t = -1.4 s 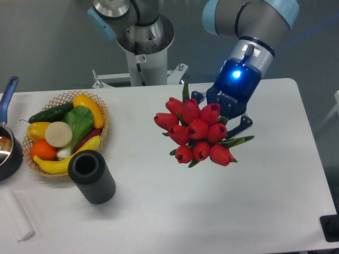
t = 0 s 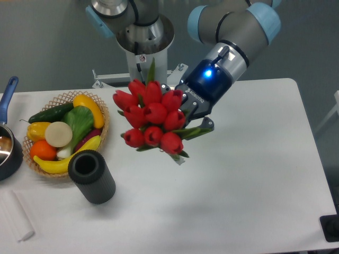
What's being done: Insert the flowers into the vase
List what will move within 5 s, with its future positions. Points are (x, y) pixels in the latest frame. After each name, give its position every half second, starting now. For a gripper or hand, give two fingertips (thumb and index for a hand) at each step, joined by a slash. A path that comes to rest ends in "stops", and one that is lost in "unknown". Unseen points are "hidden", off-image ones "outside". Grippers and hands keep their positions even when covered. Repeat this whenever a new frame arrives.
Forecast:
red tulip bouquet: (156, 119) (91, 112) (47, 110) (33, 116) (33, 121) (34, 132) (38, 142) (48, 150) (57, 155) (63, 159) (70, 162)
gripper: (162, 148)/(152, 139) (101, 142)/(94, 132) (57, 138)/(51, 127) (44, 143)/(39, 131) (43, 146)/(38, 135) (41, 150)/(36, 138) (48, 159)/(43, 146) (58, 168)/(52, 155) (68, 169)/(62, 157) (74, 172)/(68, 161) (78, 175)/(72, 162)

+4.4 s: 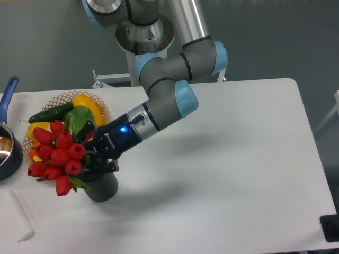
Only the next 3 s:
red tulip bouquet: (62, 158) (67, 162) (78, 161) (87, 161) (93, 161) (81, 153) (80, 147)
dark grey cylindrical vase: (95, 175) (96, 174) (96, 174) (97, 173) (98, 173) (103, 168) (102, 166)
human hand: outside outside outside outside outside (83, 222)/(117, 197) (86, 194)/(124, 179)
gripper: (72, 172)/(66, 160) (76, 175)/(70, 163) (90, 181)/(76, 154) (102, 178)/(84, 149) (123, 176)/(104, 151) (185, 165)/(159, 147) (231, 141)/(200, 129)

